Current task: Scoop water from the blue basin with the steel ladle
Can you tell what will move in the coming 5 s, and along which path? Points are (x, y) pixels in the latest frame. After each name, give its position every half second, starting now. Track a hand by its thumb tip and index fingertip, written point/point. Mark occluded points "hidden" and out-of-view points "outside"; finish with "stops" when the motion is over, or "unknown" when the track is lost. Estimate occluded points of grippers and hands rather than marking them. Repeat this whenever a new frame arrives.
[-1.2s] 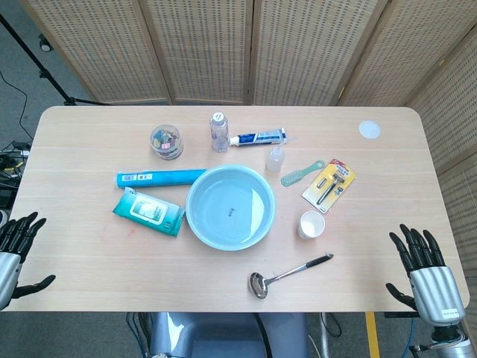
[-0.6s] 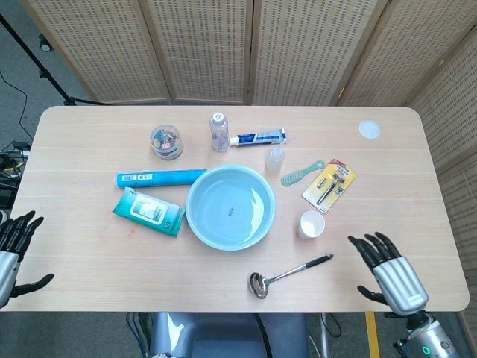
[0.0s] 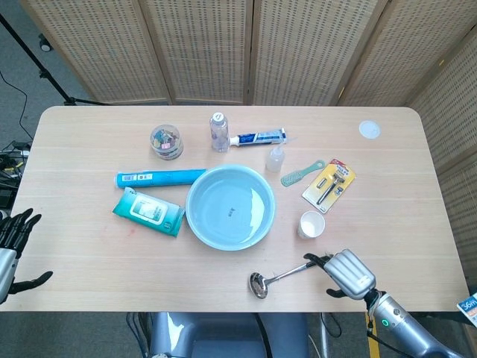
steel ladle with black handle: (288, 274) (288, 274) (288, 274) (288, 274) (288, 274) (289, 275) (290, 280) (287, 276) (284, 273) (278, 263) (265, 234)
right robot hand: (327, 291)/(304, 257) (319, 283)/(298, 255) (317, 274)/(301, 255) (316, 269)/(305, 256) (317, 268)/(307, 256) (317, 268)/(309, 258) (315, 269)/(310, 262) (314, 268)/(311, 261) (313, 267)/(310, 260) (307, 256)/(304, 249) (295, 229)/(291, 222)

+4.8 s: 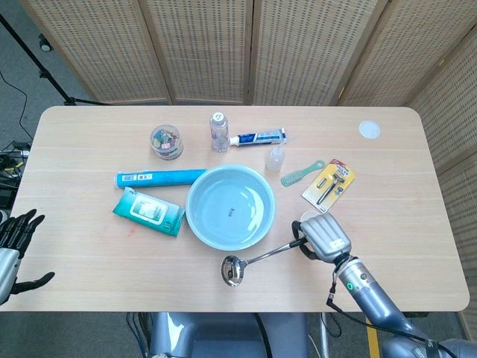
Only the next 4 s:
steel ladle with black handle: (272, 254) (256, 204) (253, 190) (249, 192) (252, 192) (251, 203) (255, 203) (257, 193) (256, 191)
right robot hand: (301, 245)/(297, 239) (285, 204)/(282, 197) (280, 189)/(278, 183) (272, 188)/(269, 181) (269, 187)/(266, 178) (270, 198)/(267, 189) (277, 199)/(274, 191) (279, 193)/(277, 185) (279, 192)/(277, 184)

